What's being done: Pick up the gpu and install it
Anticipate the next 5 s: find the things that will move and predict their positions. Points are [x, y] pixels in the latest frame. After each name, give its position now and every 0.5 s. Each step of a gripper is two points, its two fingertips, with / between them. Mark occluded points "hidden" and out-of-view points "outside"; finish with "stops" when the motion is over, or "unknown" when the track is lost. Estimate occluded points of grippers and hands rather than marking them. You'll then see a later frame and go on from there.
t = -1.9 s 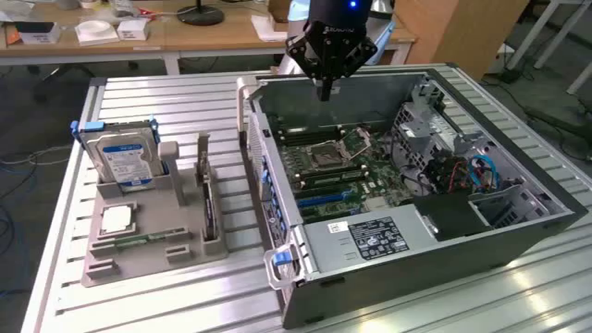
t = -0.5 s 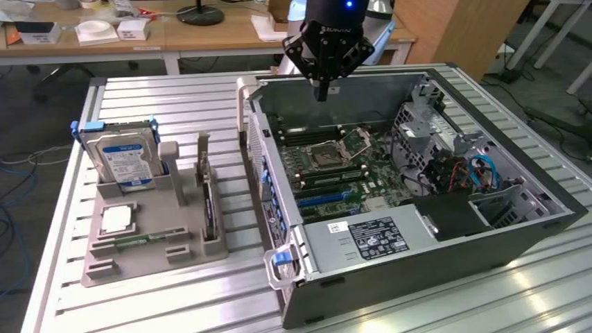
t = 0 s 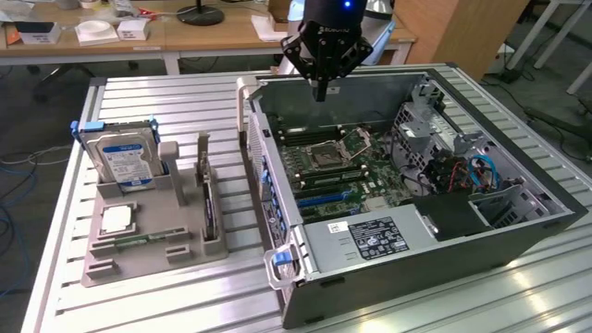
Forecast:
gripper: [317, 101]/[317, 101] [317, 101]/[316, 101] [316, 101]/[316, 101] [315, 101]/[315, 101] [314, 101]/[314, 101] [313, 101]/[313, 101] [312, 101]/[312, 101] [309, 101]/[309, 101] stops

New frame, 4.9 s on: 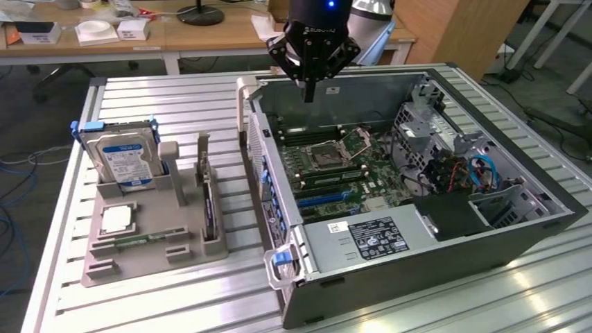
gripper: [306, 102]/[306, 102] [304, 102]/[304, 102] [303, 102]/[303, 102] [301, 102]/[301, 102] [299, 102]/[299, 102] [297, 103]/[297, 103] [295, 103]/[295, 103] [291, 103]/[291, 103] [285, 104]/[285, 104] [278, 105]/[278, 105] [272, 105]/[272, 105]

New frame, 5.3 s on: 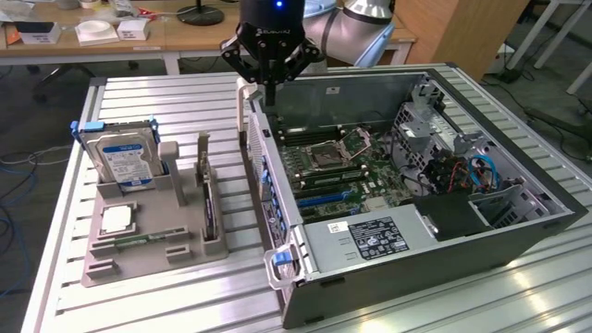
gripper: [268, 106]/[268, 106] [261, 107]/[260, 107] [254, 107]/[254, 107] [248, 108]/[248, 108] [243, 109]/[243, 109] [236, 109]/[236, 109] [230, 110]/[230, 110] [224, 111]/[224, 111] [217, 112]/[216, 112] [209, 113]/[209, 113] [202, 113]/[202, 113]

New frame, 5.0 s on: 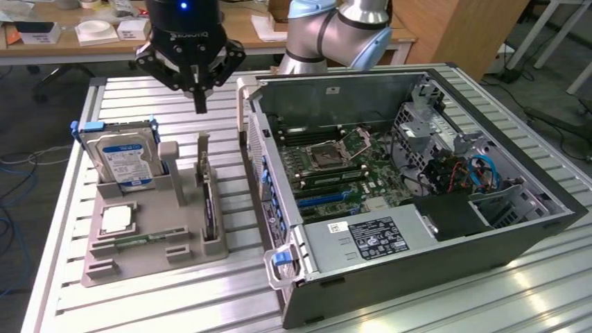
gripper: [202, 113]/[202, 113] [196, 114]/[195, 114] [194, 114]/[194, 114] [194, 114]/[194, 114] [195, 115]/[194, 115] [197, 115]/[192, 116] [204, 115]/[185, 117] [210, 113]/[178, 117] stops

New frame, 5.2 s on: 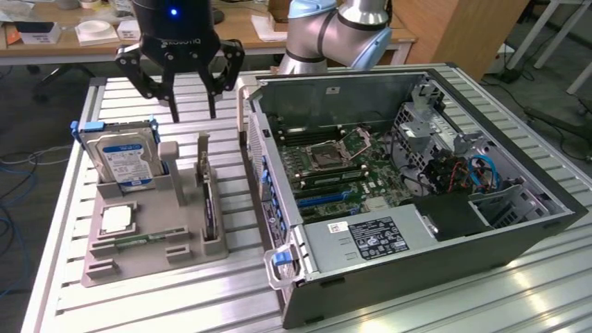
gripper: [211, 118]/[178, 122] [211, 120]/[179, 124] [212, 123]/[179, 127] [212, 125]/[179, 129] [212, 125]/[179, 130] [213, 127]/[179, 131] [213, 129]/[180, 133] [213, 131]/[180, 135] stops

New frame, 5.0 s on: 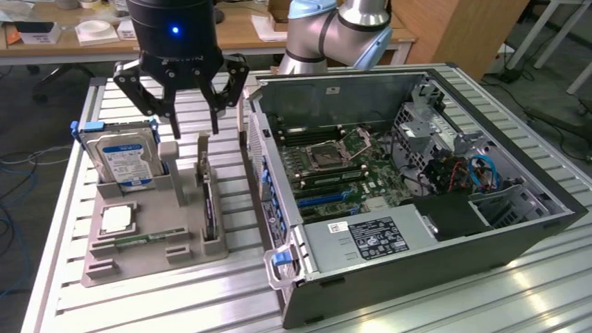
gripper: [214, 134]/[180, 138] [214, 135]/[180, 140] [214, 136]/[180, 141] [214, 138]/[180, 142] [214, 139]/[180, 143] [215, 140]/[181, 145] [215, 141]/[181, 146] [215, 143]/[181, 148] stops

